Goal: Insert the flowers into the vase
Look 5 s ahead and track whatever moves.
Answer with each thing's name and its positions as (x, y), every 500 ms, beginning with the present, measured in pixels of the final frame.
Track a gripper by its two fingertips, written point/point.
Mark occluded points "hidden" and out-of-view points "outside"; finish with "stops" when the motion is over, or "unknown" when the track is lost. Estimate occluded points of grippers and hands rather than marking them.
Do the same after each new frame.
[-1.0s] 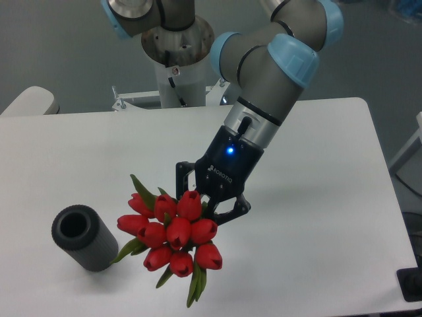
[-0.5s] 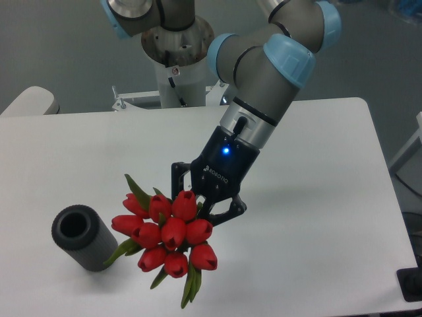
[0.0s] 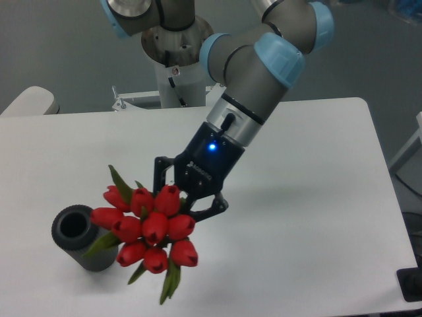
red tulip bouquet: (148, 229) (99, 213) (51, 197) (13, 185) (11, 185) (14, 182) (18, 184) (22, 188) (26, 192) (30, 201) (37, 204)
gripper: (166, 234)/(154, 224) (113, 229)/(102, 218) (43, 213)/(36, 198) (7, 204)/(2, 189) (10, 206)/(5, 192) (15, 206)/(11, 192) (25, 205)/(21, 191) (31, 207)/(27, 193) (35, 213)/(31, 200) (42, 220)/(38, 207) (47, 221)/(43, 208)

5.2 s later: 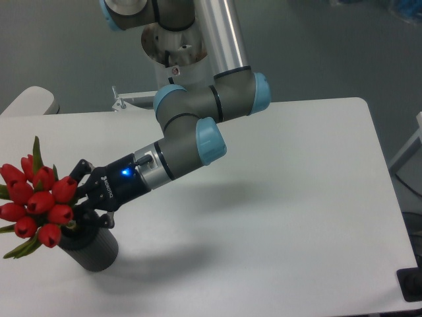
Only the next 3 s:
red tulip bouquet: (40, 205) (45, 209) (48, 213) (44, 217) (42, 216) stops
gripper: (54, 222)/(49, 209) (59, 225)/(55, 212) (67, 232)/(60, 210) (83, 240)/(69, 199) (100, 239)/(83, 199) (146, 228)/(121, 193) (226, 222)/(190, 196)

